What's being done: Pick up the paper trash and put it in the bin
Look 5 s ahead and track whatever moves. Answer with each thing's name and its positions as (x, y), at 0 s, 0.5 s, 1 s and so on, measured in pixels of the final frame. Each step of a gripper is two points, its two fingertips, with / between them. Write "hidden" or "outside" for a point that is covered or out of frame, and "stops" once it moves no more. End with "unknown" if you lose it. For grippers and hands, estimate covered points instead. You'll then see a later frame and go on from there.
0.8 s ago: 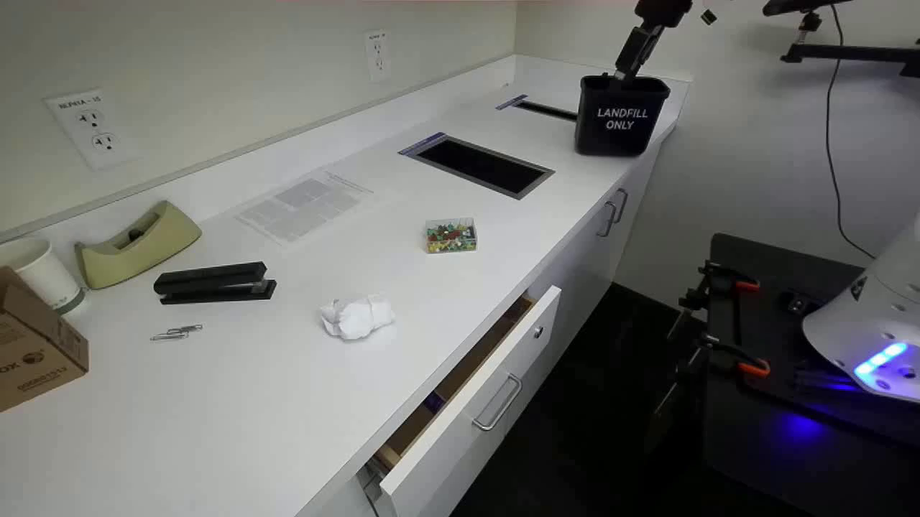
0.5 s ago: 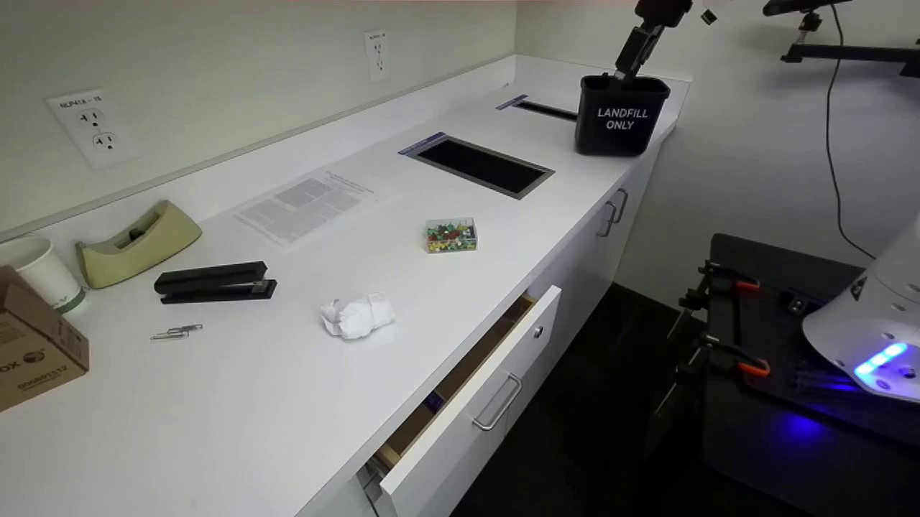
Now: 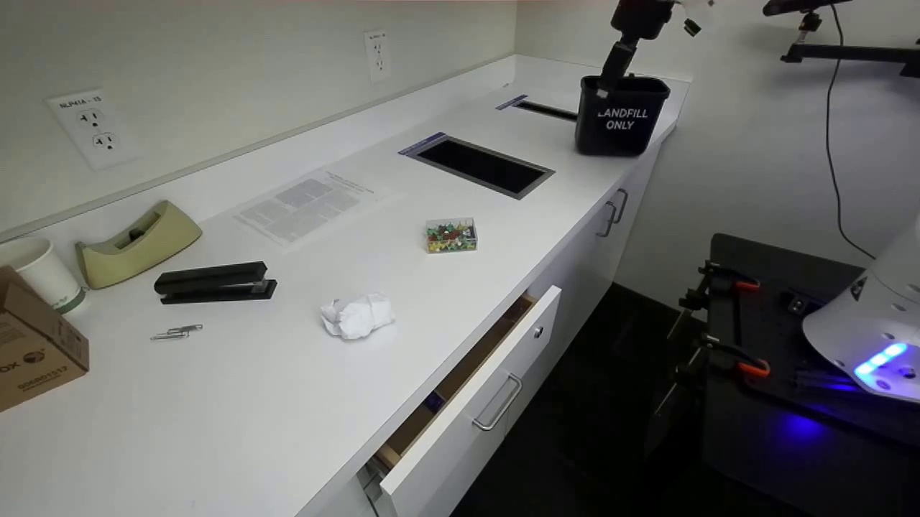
crumpled white paper: (356, 316) (356, 316) (356, 316) (356, 316) (355, 315) (349, 310) (343, 305) (345, 244) (349, 173) (420, 107) (497, 52)
gripper: (602, 96)/(595, 111) (541, 147)/(546, 174) (474, 194)/(484, 231) (468, 195)/(477, 232) (416, 231)/(425, 272) (372, 272)/(378, 312) (356, 298)/(357, 315) (347, 302)/(348, 304) (351, 196)/(351, 198) (455, 95)/(453, 96) (480, 78)/(479, 80)

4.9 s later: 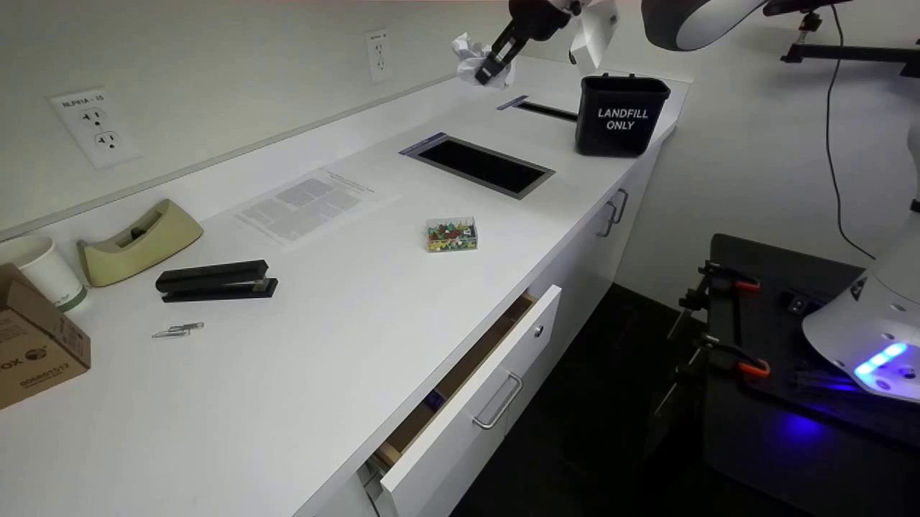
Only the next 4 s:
crumpled white paper: (480, 59) (543, 32) (607, 4) (652, 14) (661, 22) (657, 42) hidden hidden hidden
gripper: (480, 76)/(479, 78) (510, 63)/(509, 64) (600, 10)/(598, 11) (649, 20)/(647, 20) (656, 27)/(653, 28) (655, 51)/(653, 51) (644, 66)/(634, 66) (652, 62)/(623, 64) (650, 62)/(615, 65)

